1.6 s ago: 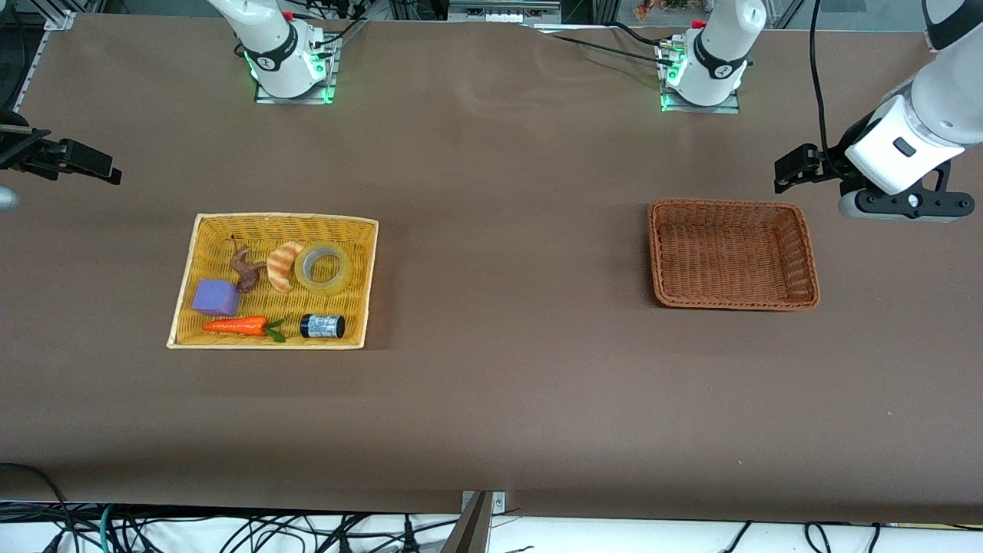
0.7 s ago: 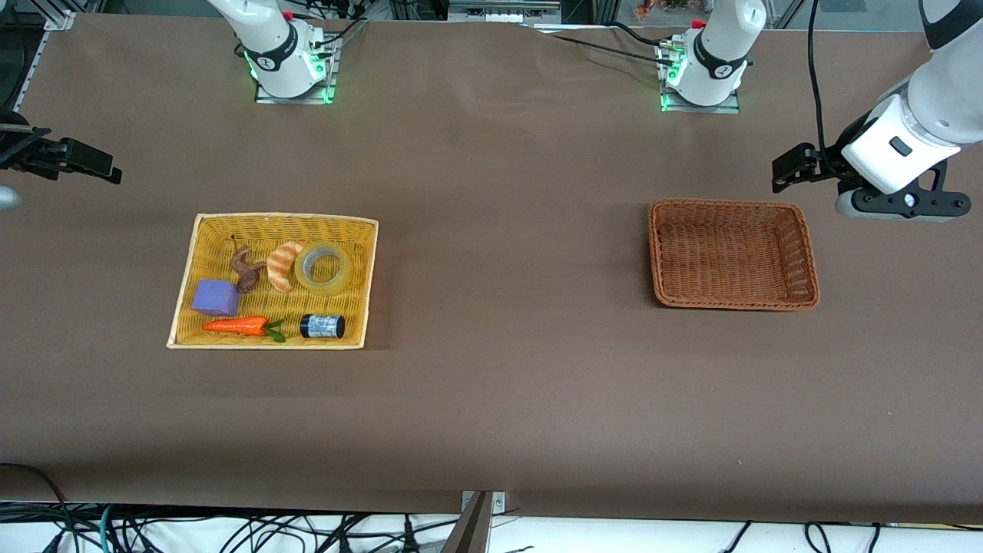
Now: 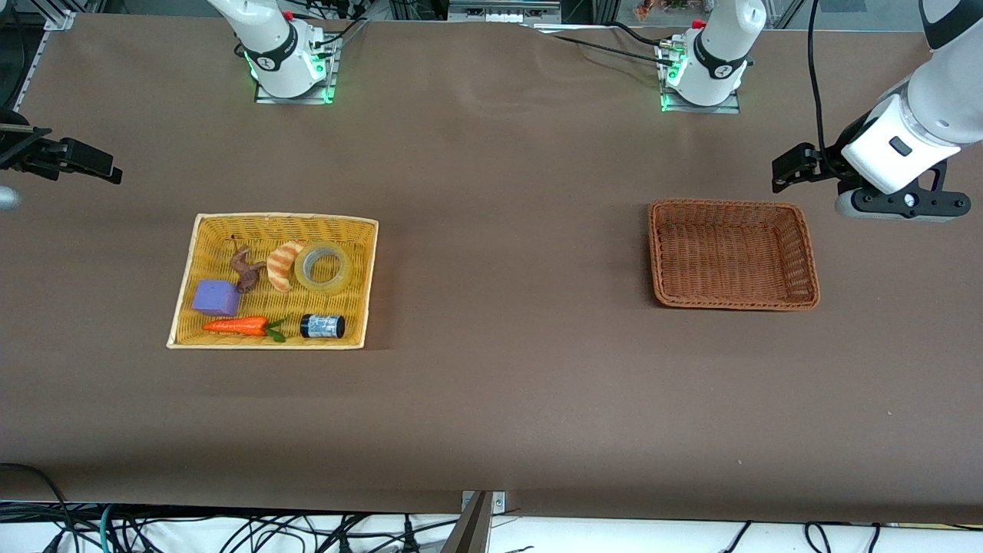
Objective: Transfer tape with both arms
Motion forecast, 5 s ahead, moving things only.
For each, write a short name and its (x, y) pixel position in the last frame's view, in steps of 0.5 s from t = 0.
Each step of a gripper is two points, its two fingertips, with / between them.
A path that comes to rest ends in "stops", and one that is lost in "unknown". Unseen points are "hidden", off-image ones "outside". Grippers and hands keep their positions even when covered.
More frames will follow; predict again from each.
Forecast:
yellow tape roll: (323, 267) (323, 267) (323, 267) (323, 267) (323, 267) (323, 267) (323, 267) (323, 267) (324, 267) (329, 267) (412, 255)
robot's right gripper: (61, 174)/(118, 178) (61, 174)/(118, 178) (61, 175)/(119, 178) (127, 217)/(179, 216) (211, 257)/(257, 257) (251, 262)/(292, 260) (272, 269)/(312, 267) (280, 276)/(319, 274) (296, 277)/(309, 276) (298, 270)/(307, 269) (368, 252)/(379, 252)

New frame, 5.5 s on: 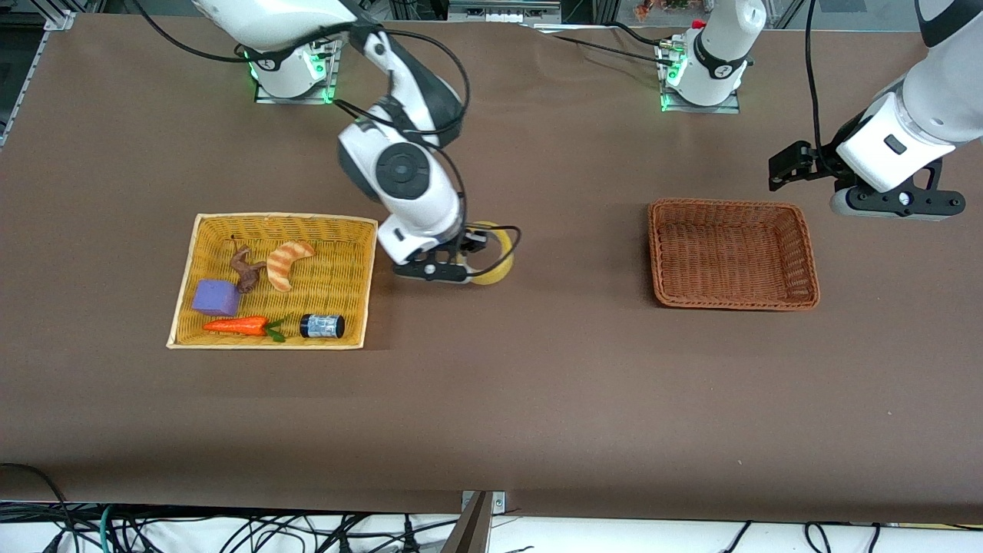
yellow tape roll: (485, 253) (517, 258) (516, 260) (519, 260) (519, 260) (519, 260) (519, 260) (519, 260) (519, 259) (516, 258) (560, 249)
robot's left gripper: (773, 184)/(833, 187) (769, 182)/(829, 187) (769, 182)/(829, 187) (772, 184)/(831, 188) (742, 188)/(796, 193) (648, 213)/(695, 213) (558, 237)/(599, 232) (529, 250)/(565, 242) (521, 250)/(554, 243) (532, 250)/(540, 249) (563, 243)/(573, 242)
robot's right gripper: (454, 250)/(465, 251) (490, 254)/(500, 255) (489, 257)/(498, 258) (486, 256)/(507, 259) (393, 260)/(442, 263) (222, 265)/(275, 267) (148, 262)/(203, 266) (83, 218)/(142, 223) (61, 185)/(122, 193) (62, 177)/(122, 183) (57, 179)/(117, 186)

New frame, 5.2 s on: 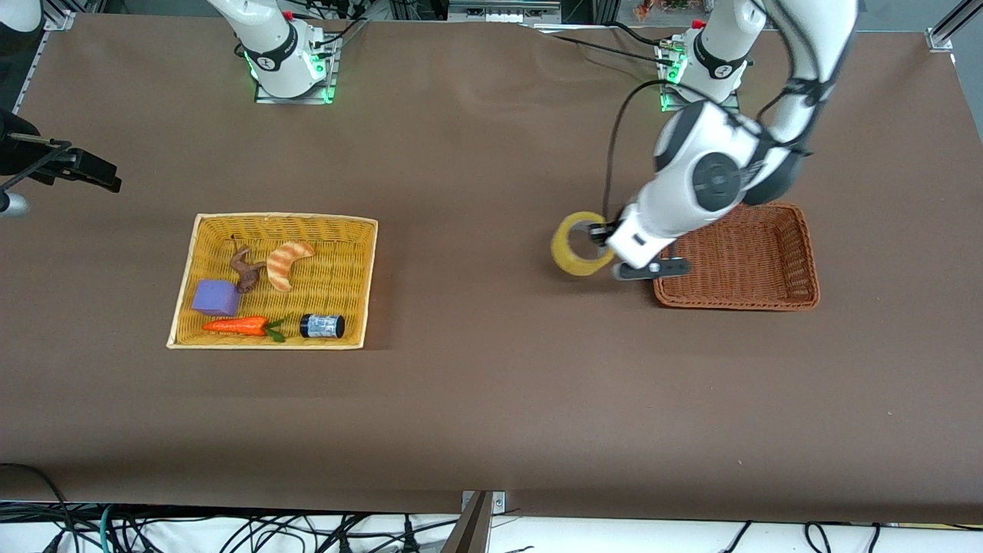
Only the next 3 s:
yellow tape roll: (582, 244) (698, 232) (724, 248) stops
robot's left gripper: (602, 240)/(612, 239) (726, 233)/(736, 235) (745, 251)/(754, 254) (738, 248)/(766, 258) (773, 206)/(822, 224) (801, 185)/(861, 202) (784, 209)/(844, 215)

